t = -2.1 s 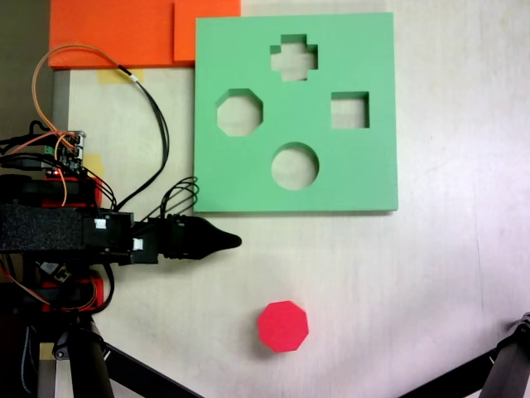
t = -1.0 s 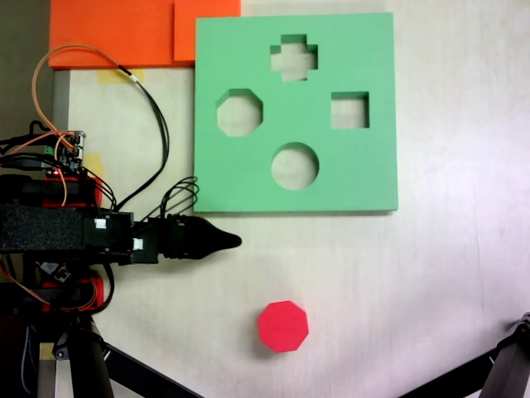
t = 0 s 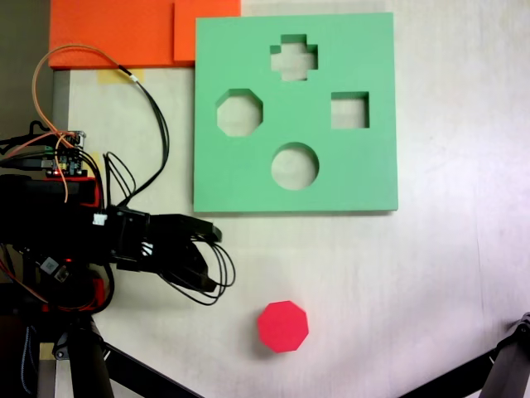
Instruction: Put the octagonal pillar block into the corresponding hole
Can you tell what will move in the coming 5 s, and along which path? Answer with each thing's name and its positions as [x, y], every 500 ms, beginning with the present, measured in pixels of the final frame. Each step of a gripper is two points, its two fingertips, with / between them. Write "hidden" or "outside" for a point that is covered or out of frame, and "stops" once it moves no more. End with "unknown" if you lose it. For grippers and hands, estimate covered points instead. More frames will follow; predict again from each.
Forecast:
red octagonal pillar block: [283, 323] [283, 323] [283, 323] [283, 323] [284, 322] [284, 321] [274, 278] [256, 207] [242, 143] [237, 113] [237, 106]
gripper: [218, 273]/[188, 244] [274, 303]/[203, 239] [296, 323]/[230, 259] [300, 336]/[242, 272] [300, 334]/[244, 273] [282, 321]/[243, 277] [273, 298]/[233, 260] [269, 247]/[219, 215] [248, 150]/[191, 143] [255, 122]/[199, 117] [255, 115]/[200, 111]

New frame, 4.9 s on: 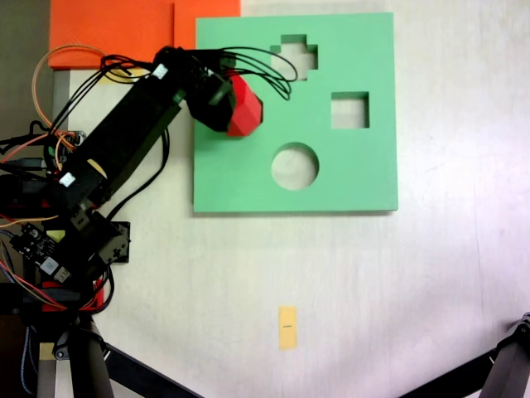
gripper: [255, 116]/[200, 111] [256, 114]/[201, 110] [257, 113]/[203, 110] [257, 117]/[203, 113] [278, 122]/[196, 114] [279, 116]/[190, 116] [282, 217]/[241, 207] [266, 230]/[246, 231] [237, 234]/[202, 237] stops

